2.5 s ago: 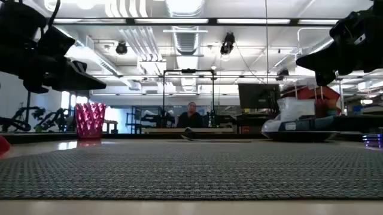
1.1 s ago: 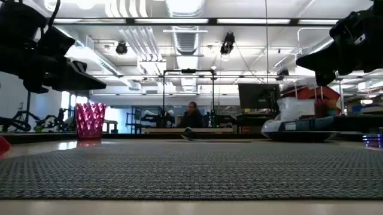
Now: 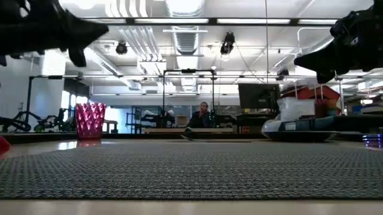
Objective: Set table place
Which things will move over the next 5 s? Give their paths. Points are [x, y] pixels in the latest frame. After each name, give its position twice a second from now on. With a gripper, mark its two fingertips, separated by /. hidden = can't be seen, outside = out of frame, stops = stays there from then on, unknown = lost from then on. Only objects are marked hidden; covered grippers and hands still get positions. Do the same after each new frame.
red cloth napkin: [3, 145] [3, 145] [3, 145] [3, 145] [4, 140] [33, 113] [129, 88] [131, 105] [131, 104] [133, 103] [136, 102]
left gripper: [108, 29]/[107, 27] outside outside outside outside outside outside [173, 7]/[176, 6] [174, 5]/[177, 4] stops
right gripper: [293, 62]/[294, 60] [289, 74]/[290, 72] [284, 86]/[285, 84] [284, 97]/[282, 94] [298, 86]/[284, 85] [301, 30]/[291, 44] [276, 10]/[265, 29] [247, 15]/[236, 31] [201, 43]/[201, 43] [189, 63]/[193, 58] [201, 79]/[204, 76]

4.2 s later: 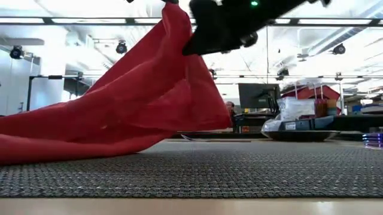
red cloth napkin: [132, 104] [134, 103] [137, 102] [145, 99] [162, 92] [191, 85] [218, 87] [211, 99] [214, 112] [217, 125] [217, 125]
left gripper: [174, 4]/[178, 3] [174, 3]/[178, 2] [174, 2]/[177, 1] [174, 1]/[177, 0] outside outside outside [168, 48]/[171, 46] [165, 73]/[171, 70] [163, 99]/[172, 94] [164, 115]/[170, 112]
right gripper: [183, 54]/[187, 48] [194, 70]/[198, 65] [206, 86]/[209, 83] [220, 82]/[223, 79] [239, 47]/[242, 45] [255, 19]/[258, 17] outside [274, 55]/[276, 53] [267, 76]/[270, 73] [260, 97]/[263, 94] [260, 97]/[263, 95]

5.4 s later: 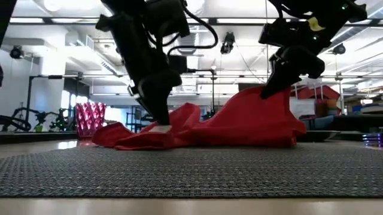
red cloth napkin: [217, 125] [206, 119] [206, 92] [217, 71] [206, 69] [204, 68] [203, 66] [202, 68] [201, 73] [198, 76] [194, 81]
left gripper: [165, 127]/[169, 125] [151, 87]/[155, 85] [138, 43]/[142, 41] outside outside outside outside outside outside outside outside
right gripper: [260, 98]/[263, 96] [261, 90]/[264, 88] [262, 42]/[265, 40] outside outside outside outside outside outside outside outside

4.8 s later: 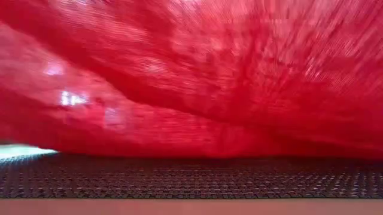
red cloth napkin: [194, 78] [192, 87] [191, 114] [191, 134] [192, 130] [195, 132] [196, 136] [197, 141] [194, 145] stops
left gripper: outside [22, 7]/[26, 5] [63, 54]/[67, 52] [85, 101]/[90, 99] [100, 94]/[104, 92] [101, 101]/[105, 99] [99, 104]/[103, 101] [97, 105]/[102, 102] [105, 95]/[108, 92] [98, 100]/[103, 97] [62, 132]/[75, 129]
right gripper: outside [369, 35]/[366, 32] [334, 77]/[332, 74] [320, 116]/[318, 114] [314, 115]/[312, 113] [309, 123]/[306, 121] [308, 126]/[305, 123] [308, 128]/[305, 125] [309, 122]/[306, 120] [310, 102]/[305, 100] [327, 137]/[314, 135]

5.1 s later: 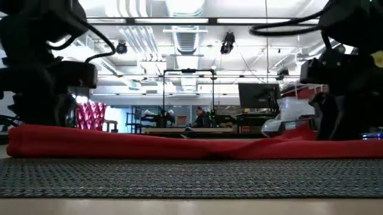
red cloth napkin: [194, 146] [191, 146] [197, 146] [198, 146] [199, 146] [199, 146] [201, 141] [207, 131] [209, 119] [206, 104] [203, 90]
left gripper: [55, 139]/[69, 135] [105, 103]/[109, 100] [80, 140]/[93, 137] [85, 140]/[98, 138] [93, 138]/[104, 137] [91, 139]/[102, 137] [90, 132]/[100, 130] [95, 111]/[101, 109] [98, 92]/[103, 90] [99, 76]/[103, 74] [99, 60]/[104, 58]
right gripper: [330, 144]/[316, 142] [302, 107]/[288, 109] [306, 118]/[294, 116] [328, 139]/[311, 136] [334, 144]/[317, 142] [333, 145]/[318, 143] [330, 136]/[318, 134] [325, 116]/[317, 113] [323, 97]/[318, 94] [326, 81]/[321, 78] [329, 64]/[324, 62]

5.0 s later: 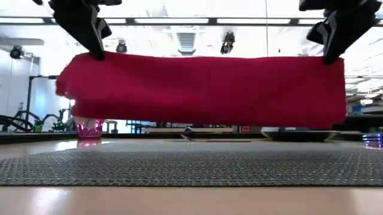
red cloth napkin: [203, 90] [201, 99] [196, 128] [197, 140] [197, 145] [195, 147] stops
left gripper: [99, 60]/[104, 58] [75, 65]/[81, 63] [73, 104]/[79, 101] [78, 113]/[84, 112] [76, 104]/[86, 103] [66, 120]/[77, 119] [55, 137]/[68, 134] [82, 144]/[94, 141] [134, 144]/[143, 142] [180, 140]/[186, 138] [193, 128]/[199, 124]
right gripper: [329, 64]/[324, 62] [374, 67]/[369, 64] [380, 104]/[375, 102] [378, 118]/[372, 116] [379, 113]/[373, 111] [380, 128]/[376, 125] [382, 143]/[379, 139] outside outside outside [382, 142]/[381, 138]

